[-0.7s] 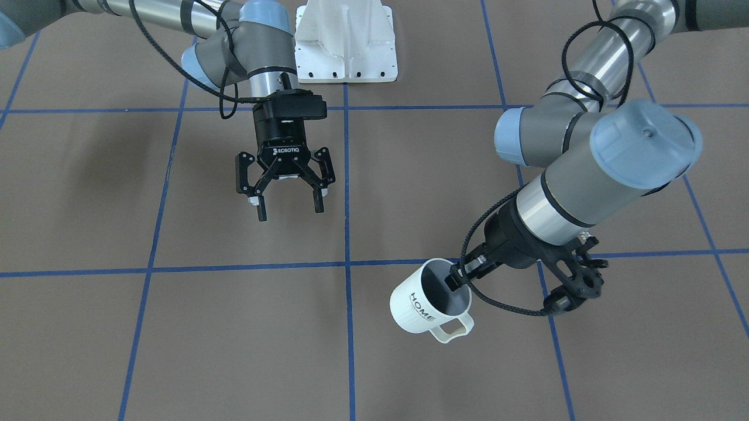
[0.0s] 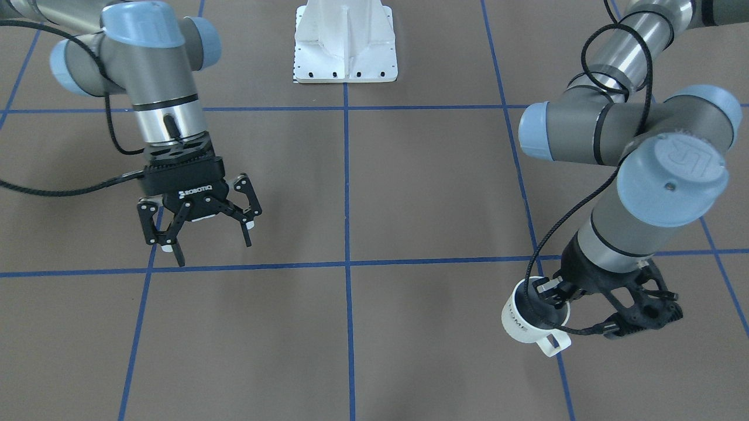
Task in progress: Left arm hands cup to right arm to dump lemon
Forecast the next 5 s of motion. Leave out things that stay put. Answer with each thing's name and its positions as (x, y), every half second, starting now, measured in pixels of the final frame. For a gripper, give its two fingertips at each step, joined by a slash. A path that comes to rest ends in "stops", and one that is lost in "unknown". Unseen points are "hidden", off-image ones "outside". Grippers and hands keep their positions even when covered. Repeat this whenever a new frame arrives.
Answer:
white HOME mug: (534, 315) (579, 266) (621, 218) (632, 184) (629, 186) (626, 187) stops
robot's left gripper: (556, 302)/(554, 303) (632, 270)/(629, 271) (648, 212)/(646, 212) (655, 177)/(652, 177) (654, 178)/(652, 178) (644, 178)/(642, 178) (652, 172)/(628, 179) (692, 178)/(654, 181) outside/(727, 202) outside outside
robot's right gripper: (244, 250)/(180, 269) (131, 232)/(59, 247) (78, 183)/(7, 197) (32, 157)/outside (25, 154)/outside (28, 154)/outside (28, 156)/outside (13, 156)/outside outside outside outside

